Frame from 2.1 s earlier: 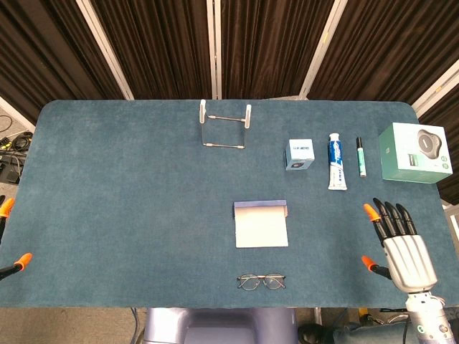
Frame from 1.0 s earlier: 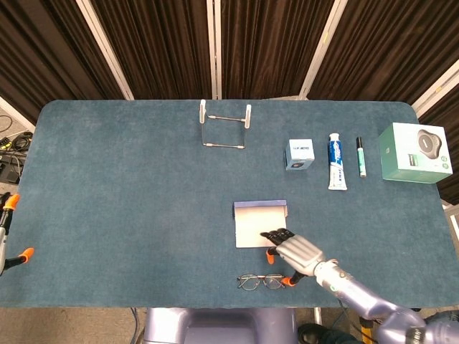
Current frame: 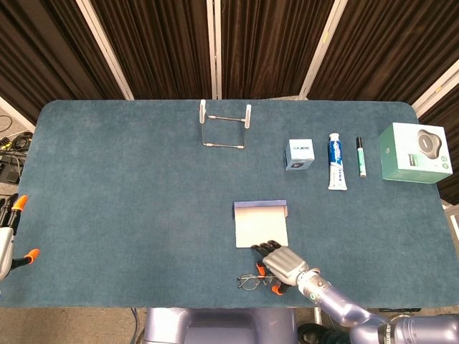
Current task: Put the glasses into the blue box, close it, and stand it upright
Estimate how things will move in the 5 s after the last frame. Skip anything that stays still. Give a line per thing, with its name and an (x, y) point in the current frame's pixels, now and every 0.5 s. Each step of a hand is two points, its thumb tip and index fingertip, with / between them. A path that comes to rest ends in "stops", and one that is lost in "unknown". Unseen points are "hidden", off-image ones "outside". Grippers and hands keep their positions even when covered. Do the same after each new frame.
thin-framed glasses: (261, 282) (261, 282) (260, 280) (255, 265) (251, 236) (252, 219) (252, 216) (252, 216) (253, 216) (255, 216) (261, 215)
right hand: (273, 287)/(263, 276) (268, 283)/(264, 277) (266, 279)/(264, 276) (261, 265)/(259, 262) (256, 237)/(255, 234) (256, 220)/(256, 216) (258, 223)/(247, 192) (245, 232)/(229, 193) (230, 228)/(213, 191) (230, 221)/(214, 184) (240, 217)/(225, 181)

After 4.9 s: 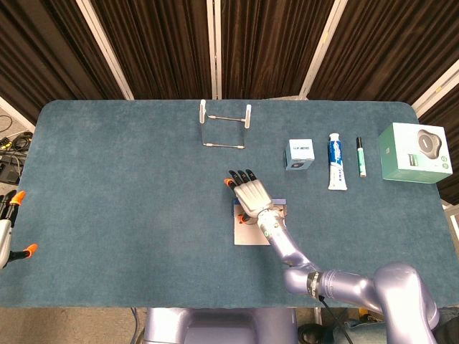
thin-framed glasses: (261, 215) (263, 214) (263, 214) (263, 208) (263, 208) (263, 208) (263, 208) (263, 208) (263, 208) (263, 208) (261, 204)
blue glasses box: (260, 221) (260, 221) (260, 221) (260, 221) (260, 221) (260, 221) (260, 221) (260, 221) (260, 221) (260, 220) (259, 212)
right hand: (239, 216)/(224, 180) (243, 221)/(227, 183) (255, 217)/(240, 179) (255, 208)/(244, 169) (259, 228)/(240, 191) (268, 243)/(252, 214) (267, 247)/(251, 221) (266, 246)/(251, 221) (265, 245)/(251, 221) (265, 244)/(251, 221) (263, 232)/(256, 219)

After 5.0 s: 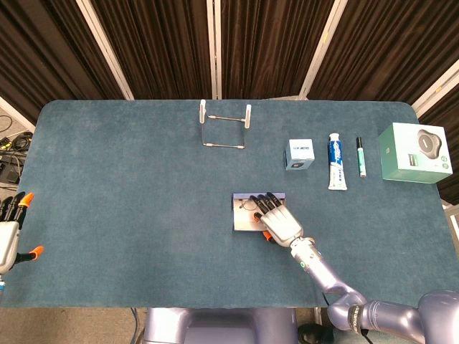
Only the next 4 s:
thin-framed glasses: (261, 204) (262, 216) (267, 234) hidden hidden hidden hidden hidden hidden
blue glasses box: (259, 212) (260, 220) (264, 235) stops
right hand: (263, 232)/(256, 219) (267, 232)/(265, 228) (276, 241)/(272, 237) (270, 241)/(258, 231) (263, 237)/(251, 223) (258, 234)/(235, 200) (270, 248)/(239, 214) (268, 251)/(244, 228) (268, 249)/(242, 225)

